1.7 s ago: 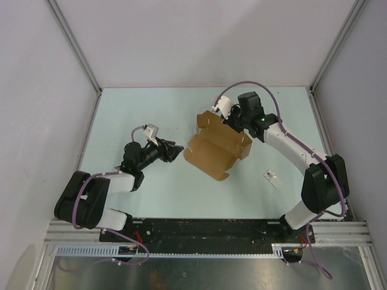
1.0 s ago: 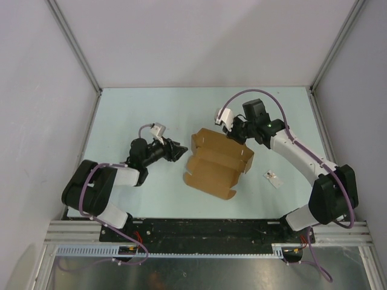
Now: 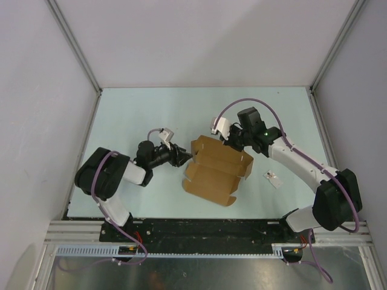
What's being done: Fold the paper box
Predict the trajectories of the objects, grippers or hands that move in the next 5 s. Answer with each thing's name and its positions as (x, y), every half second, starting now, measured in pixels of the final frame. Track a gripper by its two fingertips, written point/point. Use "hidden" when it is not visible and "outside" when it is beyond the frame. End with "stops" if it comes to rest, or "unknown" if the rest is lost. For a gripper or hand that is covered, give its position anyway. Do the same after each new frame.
robot's left gripper: (187, 150)/(192, 155) (191, 150)/(197, 155) (192, 150)/(198, 155) (194, 150)/(199, 155) (195, 151)/(200, 156) (196, 152)/(200, 157) (195, 152)/(199, 157) (186, 143)/(191, 148) (182, 145)/(189, 150) stops
robot's right gripper: (226, 143)/(226, 143) (225, 145)/(225, 145) (225, 146)/(225, 146) (226, 148)/(226, 148) (225, 147)/(225, 147) (226, 148)/(226, 148) (226, 147)/(226, 147) (228, 138)/(236, 127) (228, 113)/(235, 105) (226, 137)/(231, 132) (225, 138)/(228, 136)

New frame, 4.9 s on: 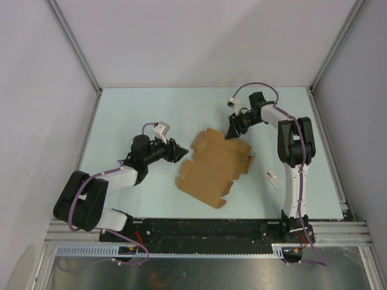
brown cardboard box: (214, 167) (214, 167) (214, 168) (217, 168) (220, 170) (223, 170) (221, 174) (219, 176) (218, 174) stops
robot's left gripper: (180, 146)/(188, 150) (179, 145)/(186, 149) (179, 145)/(186, 149) (178, 145)/(186, 149) (177, 144)/(184, 148) (177, 143)/(185, 146) (180, 144)/(186, 148) (189, 148)/(195, 153) (191, 151)/(196, 156) (191, 150)/(196, 156) (190, 147)/(195, 152)
robot's right gripper: (226, 139)/(229, 136) (224, 139)/(226, 137) (224, 143)/(225, 142) (228, 144)/(228, 144) (226, 142)/(226, 142) (227, 140)/(227, 140) (225, 144)/(225, 144) (227, 146)/(227, 146) stops

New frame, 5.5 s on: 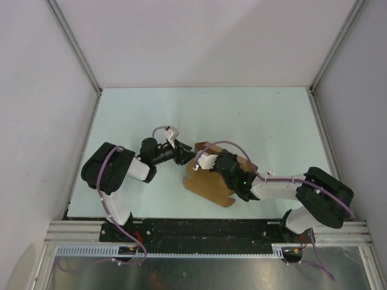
brown cardboard box: (218, 174) (218, 173) (215, 173) (217, 179) (218, 183) (217, 184) (217, 185) stops
robot's left gripper: (192, 148)/(197, 153) (193, 147)/(198, 153) (190, 149)/(194, 154) (187, 144)/(192, 149) (188, 146)/(192, 151) (193, 142)/(197, 146) (197, 143)/(201, 148) (196, 145)/(201, 150) (197, 147)/(202, 152) (195, 149)/(201, 154) (181, 144)/(188, 148)
robot's right gripper: (224, 150)/(224, 150) (224, 148)/(224, 148) (225, 147)/(225, 147) (226, 154)/(226, 154) (226, 156)/(226, 156) (225, 156)/(225, 156) (223, 157)/(223, 157) (223, 156)/(223, 156) (222, 156)/(222, 156) stops

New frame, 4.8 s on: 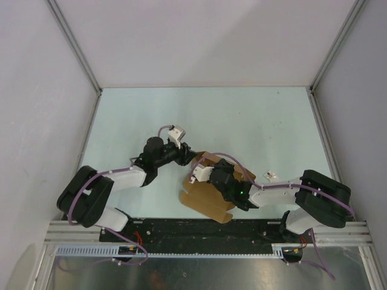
robot's left gripper: (191, 148)/(197, 153) (180, 149)/(186, 152) (187, 163)/(192, 167) (189, 161)/(194, 165) (193, 164)/(197, 168) (193, 167)/(198, 172) (192, 166)/(197, 171) (192, 166)/(198, 171) (194, 166)/(201, 171) stops

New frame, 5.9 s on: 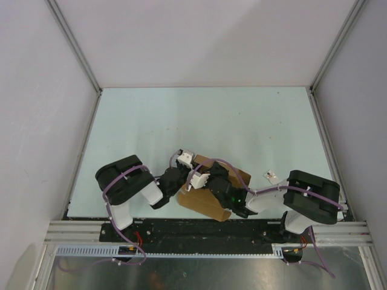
brown cardboard box: (213, 188) (211, 189) (211, 189) (210, 189) (209, 189) (208, 189) stops
robot's left gripper: (197, 161)/(202, 163) (198, 161)/(200, 162) (199, 161)/(199, 161) (196, 160)/(202, 163) (191, 158)/(198, 161) (181, 157)/(189, 160) (178, 159)/(186, 162) (176, 159)/(185, 162) stops
robot's right gripper: (214, 164)/(214, 162) (209, 171)/(212, 163) (208, 172)/(211, 163) (207, 172)/(211, 163) (207, 170)/(211, 162) (206, 170)/(211, 161) (205, 162)/(208, 159) (205, 155)/(205, 155) (199, 161)/(199, 161) stops

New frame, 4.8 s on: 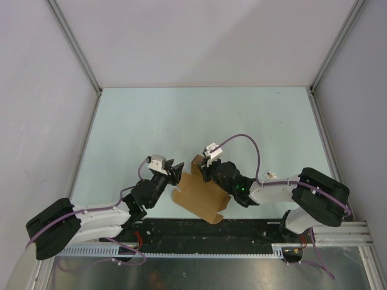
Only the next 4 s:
robot's left gripper: (174, 159)/(183, 162) (172, 156)/(184, 159) (193, 134)/(205, 140) (197, 138)/(207, 144) (179, 150)/(190, 152) (178, 158)/(188, 160) (176, 162)/(185, 165) stops
robot's right gripper: (197, 163)/(197, 163) (205, 150)/(207, 149) (238, 166)/(245, 168) (259, 190)/(267, 193) (251, 189)/(257, 192) (244, 187)/(250, 189) (238, 176)/(244, 178) (233, 173)/(240, 173) (229, 176)/(237, 175)

